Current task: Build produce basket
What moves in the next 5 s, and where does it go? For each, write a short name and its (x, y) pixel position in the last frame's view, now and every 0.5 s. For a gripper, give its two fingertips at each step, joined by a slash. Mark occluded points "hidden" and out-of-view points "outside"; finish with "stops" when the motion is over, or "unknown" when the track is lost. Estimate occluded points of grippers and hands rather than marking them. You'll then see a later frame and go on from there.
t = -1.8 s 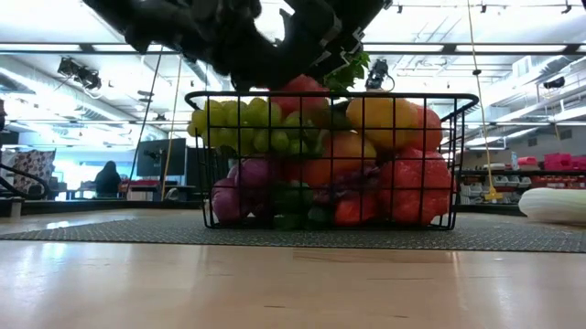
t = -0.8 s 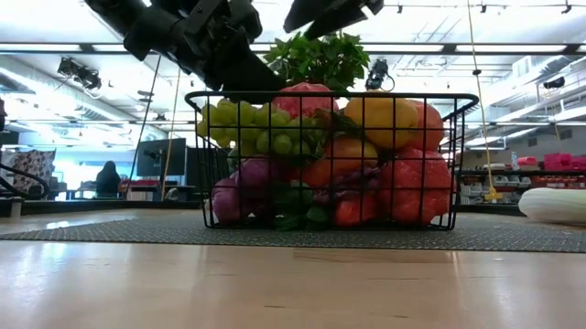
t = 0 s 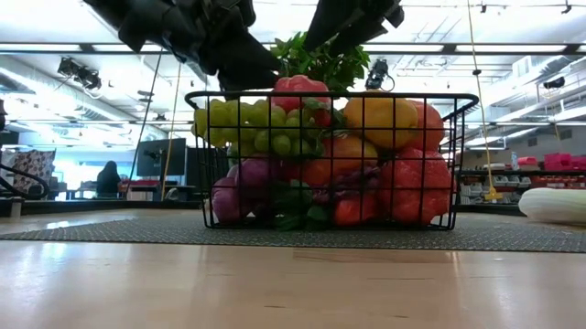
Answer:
robot's left gripper: (281, 83)/(279, 67) (294, 44)/(291, 24) outside outside (223, 24)/(216, 9) (207, 30)/(199, 14) outside (205, 29)/(196, 11) (202, 21)/(191, 0) (199, 14)/outside (199, 14)/outside
robot's right gripper: (308, 48)/(331, 56) (327, 52)/(347, 63) outside/(355, 9) outside/(297, 13) (328, 49)/(330, 68) (357, 29)/(358, 51) (388, 35)/(394, 59) (451, 93)/(472, 105) (505, 130)/(529, 129) (537, 164)/(563, 161) (545, 174)/(574, 171)

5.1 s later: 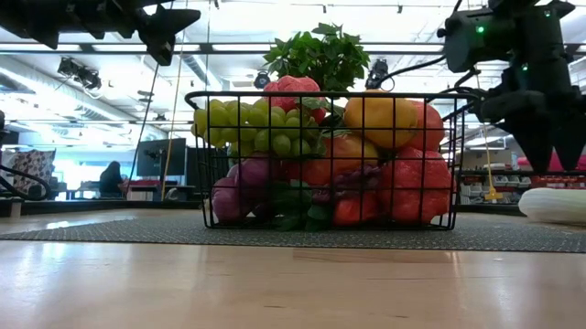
celery bunch: (575, 206) (575, 206) (577, 207) (579, 207) (578, 207) (573, 198) (561, 172) (549, 146) (527, 133) (486, 104) (440, 69)
robot's left gripper: (199, 14)/outside (199, 15)/outside (199, 15)/outside (194, 7)/outside (194, 3)/outside (194, 3)/outside (194, 4)/outside (194, 5)/outside (194, 6)/outside (194, 6)/outside (201, 24)/(191, 3)
robot's right gripper: (544, 174)/(574, 171) (544, 183)/(574, 176) (562, 207)/(583, 187) (572, 227)/outside (575, 227)/outside (577, 208)/outside (537, 165)/(552, 156) (505, 138)/(523, 135) (476, 111)/(492, 110) (446, 81)/(457, 82) (411, 30)/(419, 28)

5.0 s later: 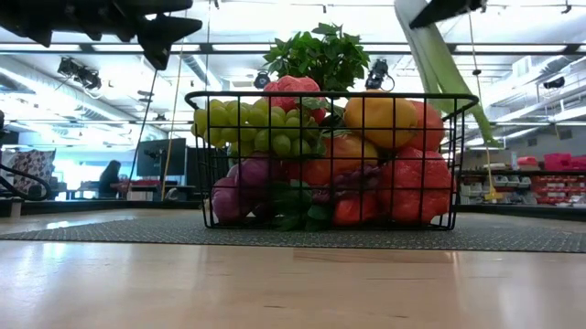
celery bunch: (440, 69) (408, 17) (361, 11) (326, 11) (329, 11) (333, 10) (326, 8) (321, 7) (321, 9) (320, 15) (303, 16)
robot's left gripper: (201, 24)/(191, 3) (204, 19)/outside outside outside outside outside outside outside outside outside outside
robot's right gripper: (411, 30)/(419, 28) outside outside outside outside outside outside outside outside outside outside

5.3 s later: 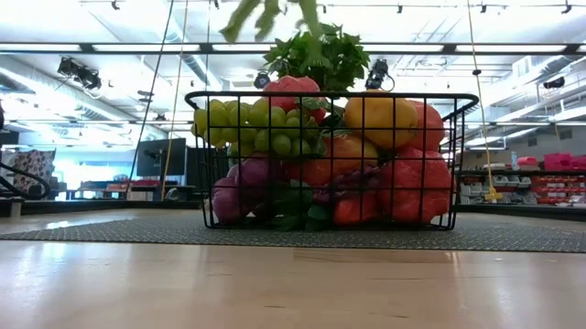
celery bunch: (277, 4) (241, 8) (236, 25) (249, 34) (274, 53) (288, 64) (291, 67) (294, 70) stops
robot's left gripper: outside outside (256, 24)/(255, 21) (266, 46)/(264, 42) (289, 54)/(289, 50) (303, 80)/(304, 75) (292, 70)/(291, 58) (269, 14)/(275, 3) outside (205, 38)/(210, 34) (188, 98)/(192, 93)
robot's right gripper: outside outside outside outside outside outside outside (381, 24)/(390, 18) (375, 28)/(387, 27) (374, 25)/(389, 25) (363, 32)/(378, 36)

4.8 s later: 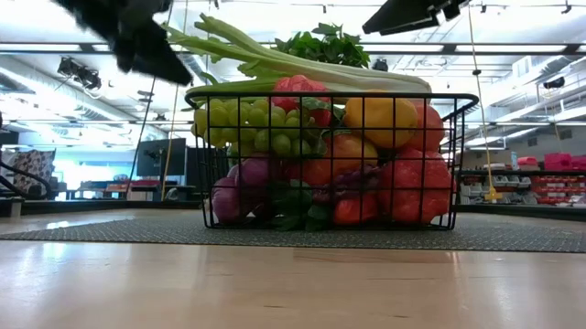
celery bunch: (295, 71) (295, 71) (295, 71) (295, 71) (297, 74) (304, 76) (315, 75) (317, 75) (317, 75) (316, 75) (307, 77)
green grape bunch: (257, 127) (257, 127) (257, 127) (257, 127) (257, 127) (262, 127) (276, 126) (279, 125) (279, 125) (279, 125) (268, 125)
pinkish-red bell pepper: (300, 101) (300, 101) (300, 101) (300, 101) (300, 101) (305, 101) (317, 100) (320, 100) (320, 100) (319, 100) (309, 99)
black wire produce basket: (331, 160) (331, 160) (331, 160) (331, 160) (331, 160) (335, 160) (349, 159) (353, 159) (353, 159) (352, 159) (341, 159)
gray textured mat: (311, 232) (311, 232) (311, 232) (311, 232) (311, 232) (315, 232) (326, 233) (329, 233) (329, 233) (328, 233) (319, 233)
robot's left gripper: (189, 81)/(193, 77) (195, 102)/(199, 97) (197, 90)/(198, 84) (189, 124)/(191, 120) (164, 173)/(164, 171) (163, 207)/(163, 206) (159, 228)/(160, 227) (152, 231)/(153, 230) (151, 231)/(152, 231) (147, 234)/(148, 233) (138, 232)/(139, 231)
robot's right gripper: (366, 30)/(380, 34) (358, 30)/(372, 38) (347, 23)/(363, 28) (345, 30)/(360, 35) (346, 30)/(361, 34) (346, 31)/(362, 34) (346, 31)/(362, 34) (347, 32)/(362, 35) (348, 32)/(364, 34) (350, 34)/(366, 35) (352, 37)/(369, 35)

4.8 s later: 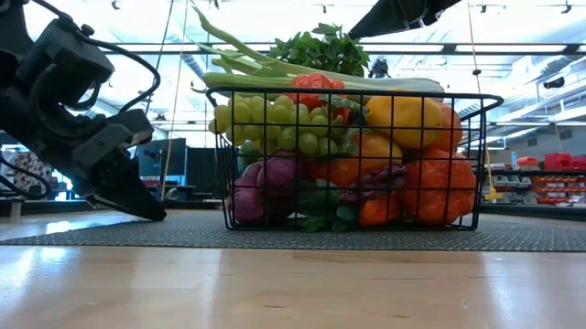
celery bunch: (316, 75) (295, 80) (295, 86) stops
green grape bunch: (278, 125) (253, 124) stops
pinkish-red bell pepper: (319, 100) (296, 99) stops
black wire produce basket: (352, 159) (326, 158) stops
gray textured mat: (328, 233) (306, 233) stops
robot's left gripper: (144, 235)/(145, 235) (131, 225)/(132, 225) (143, 208)/(143, 206) (162, 158)/(161, 154) (161, 99)/(159, 95) (151, 66)/(148, 61) (147, 45)/(145, 40) outside outside (139, 16)/(138, 16) (146, 38)/(146, 38)
robot's right gripper: (351, 36)/(367, 36) (353, 38)/(370, 36) (354, 37)/(371, 35) (359, 25)/(377, 27) outside/(385, 16) (399, 16)/(403, 44) (404, 40)/(409, 65) (404, 47)/(409, 72) (405, 48)/(409, 73) (406, 52)/(411, 76) (406, 57)/(411, 81)

